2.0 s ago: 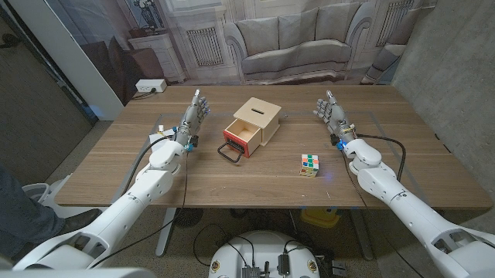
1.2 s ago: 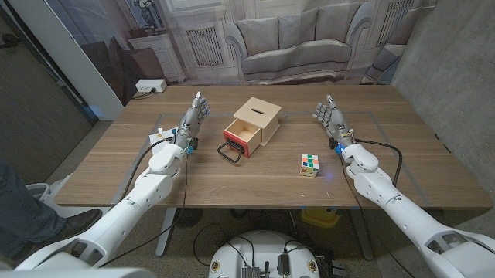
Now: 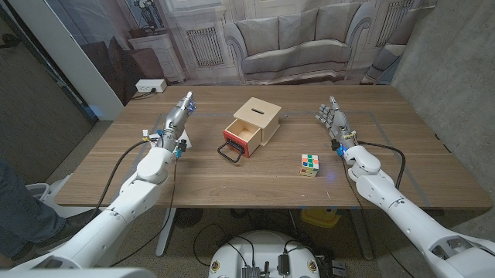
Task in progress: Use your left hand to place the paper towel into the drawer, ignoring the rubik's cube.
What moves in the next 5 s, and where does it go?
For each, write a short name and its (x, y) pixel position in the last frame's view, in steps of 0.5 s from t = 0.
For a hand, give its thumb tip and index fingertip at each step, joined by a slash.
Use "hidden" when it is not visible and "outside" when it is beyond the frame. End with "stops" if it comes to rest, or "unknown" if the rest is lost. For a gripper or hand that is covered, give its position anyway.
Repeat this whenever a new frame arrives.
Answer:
left robot hand: (190, 93)/(193, 100) (185, 93)/(185, 96) (183, 95)/(179, 94) (180, 98)/(174, 96) (183, 103)/(172, 99) (184, 107)/(171, 101) (185, 110)/(169, 102) (185, 114)/(169, 104) (184, 118)/(166, 107) (183, 121)/(166, 110) (181, 124)/(166, 112)
right robot hand: (332, 97)/(321, 106) (332, 98)/(321, 107) (332, 99)/(322, 107) (333, 99)/(323, 107) (338, 98)/(327, 107) (340, 97)/(329, 106) (341, 96)/(331, 104) stops

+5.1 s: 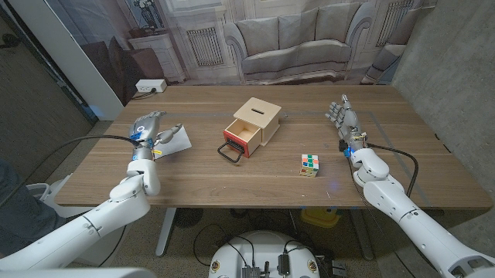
left robot hand: (181, 125)/(166, 113) (181, 128)/(165, 115) (182, 131)/(166, 118) (185, 133)/(170, 120) (186, 135)/(172, 124) (188, 138)/(174, 128) (188, 140)/(174, 130) (186, 142)/(175, 132) (184, 142)/(176, 131) (182, 141)/(177, 131) (181, 140)/(177, 131)

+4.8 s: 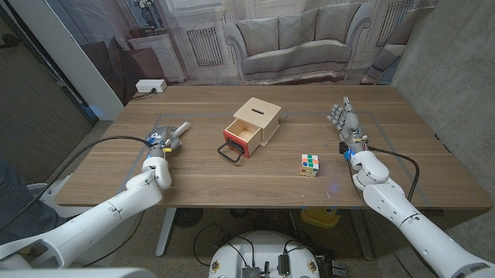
white paper towel: (171, 137) (173, 135) (174, 132) (174, 129) (175, 125) (178, 120) (183, 116) (188, 111) (193, 107) (200, 105) (207, 104)
left robot hand: (181, 141)/(177, 131) (180, 140)/(177, 131) (180, 136)/(177, 128) (179, 132)/(177, 124) (179, 128)/(177, 120) (181, 124)/(179, 116) (186, 119)/(184, 111) (191, 114)/(189, 106) (196, 110)/(195, 102) (203, 109)/(203, 101) (210, 108)/(211, 99)
right robot hand: (346, 97)/(335, 106) (346, 97)/(335, 105) (349, 96)/(338, 104) (352, 96)/(340, 104) (356, 96)/(343, 104) (360, 97)/(347, 104) (363, 98)/(351, 105) (367, 99)/(354, 106) (370, 100)/(357, 107) (373, 100)/(360, 107) (375, 100)/(361, 107)

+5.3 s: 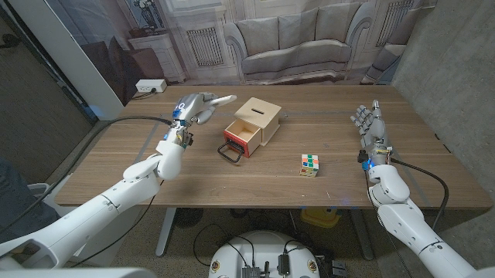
white paper towel: (211, 103) (218, 106) (225, 109) (232, 112) (235, 115) (237, 118) (239, 121) (240, 123) (242, 126) stops
left robot hand: (213, 107)/(216, 99) (221, 110)/(225, 101) (229, 113)/(234, 104) (236, 116)/(242, 107) (239, 119)/(245, 111) (241, 122)/(248, 115) (243, 125)/(249, 119) (245, 127)/(251, 121) (246, 130)/(252, 124) stops
right robot hand: (376, 100)/(362, 107) (377, 100)/(363, 107) (377, 100)/(363, 107) (379, 101)/(365, 107) (380, 102)/(366, 108) (381, 102)/(366, 108) stops

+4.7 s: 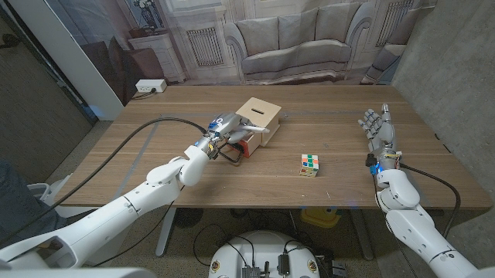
left robot hand: (248, 132)/(253, 127) (247, 133)/(252, 127) (247, 133)/(251, 127) (247, 134)/(251, 126) (248, 134)/(252, 126) (250, 134)/(252, 126) (252, 133)/(253, 124) (253, 132)/(253, 124) (253, 131)/(253, 124) (249, 129)/(252, 120) (247, 126)/(250, 116)

